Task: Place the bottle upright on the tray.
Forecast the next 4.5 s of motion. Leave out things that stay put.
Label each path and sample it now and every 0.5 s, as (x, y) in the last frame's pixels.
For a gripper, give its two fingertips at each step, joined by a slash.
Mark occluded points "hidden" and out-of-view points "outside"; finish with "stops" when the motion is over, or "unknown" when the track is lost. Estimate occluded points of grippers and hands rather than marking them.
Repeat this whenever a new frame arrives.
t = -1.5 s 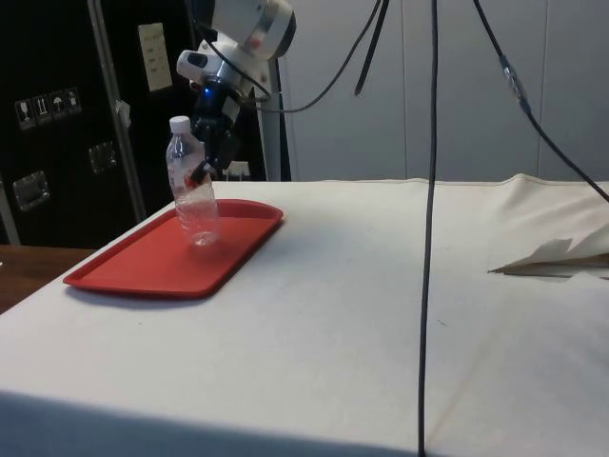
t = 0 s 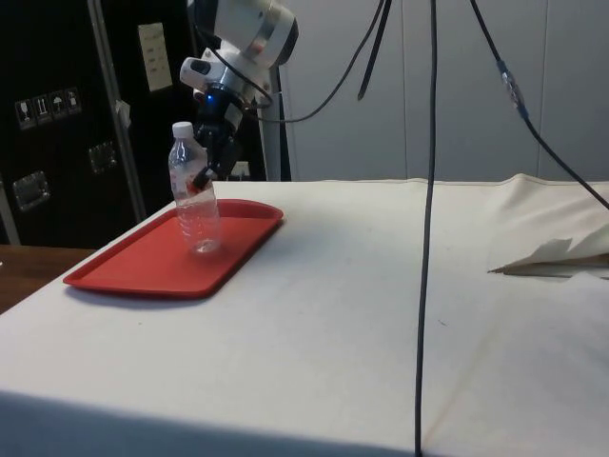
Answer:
black robot gripper: (176, 177)/(197, 186) (176, 173)/(204, 182) (176, 169)/(211, 179) (176, 165)/(218, 176) (178, 152)/(222, 164) (177, 135)/(223, 145) (172, 116)/(219, 126) (167, 98)/(212, 106) (158, 80)/(203, 86) (152, 70)/(198, 74)

